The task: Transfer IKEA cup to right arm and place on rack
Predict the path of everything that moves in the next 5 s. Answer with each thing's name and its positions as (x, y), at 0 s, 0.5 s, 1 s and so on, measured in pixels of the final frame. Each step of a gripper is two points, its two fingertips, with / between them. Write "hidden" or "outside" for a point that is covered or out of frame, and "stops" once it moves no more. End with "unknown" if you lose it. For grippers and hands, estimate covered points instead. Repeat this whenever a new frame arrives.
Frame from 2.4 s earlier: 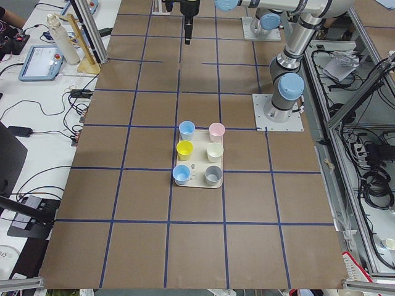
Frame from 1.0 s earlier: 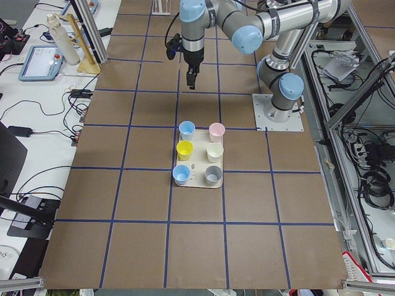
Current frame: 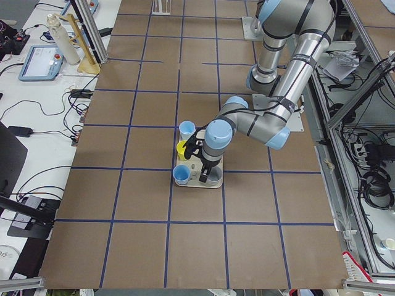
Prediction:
grey cup: (214, 175) (214, 175) hidden hidden hidden hidden (210, 129) hidden hidden hidden hidden
robot's left gripper: (204, 176)/(210, 158) (205, 189)/(211, 171) (209, 192)/(214, 174) (211, 189)/(214, 176) (214, 183)/(214, 182) (213, 179)/(213, 179) (208, 143)/(208, 142) (192, 69)/(192, 68) (197, 31)/(197, 30) (203, 7)/(203, 6) outside

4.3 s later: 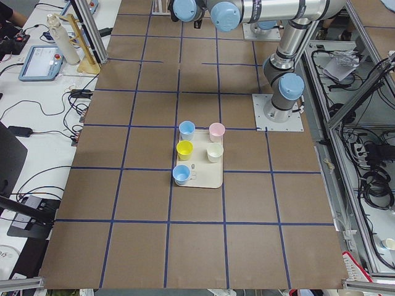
robot's left gripper: (201, 15)/(201, 14) (203, 1)/outside outside outside outside outside stops

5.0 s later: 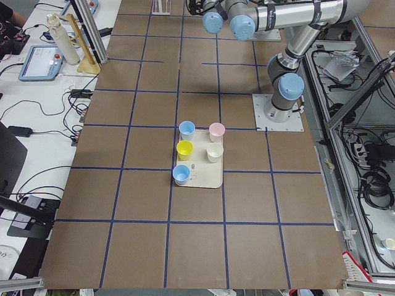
robot's left gripper: outside outside outside (207, 12)/outside (200, 42)/(198, 23) (185, 52)/(186, 39) (178, 46)/(181, 35) (182, 48)/(182, 35) (183, 51)/(183, 38) stops

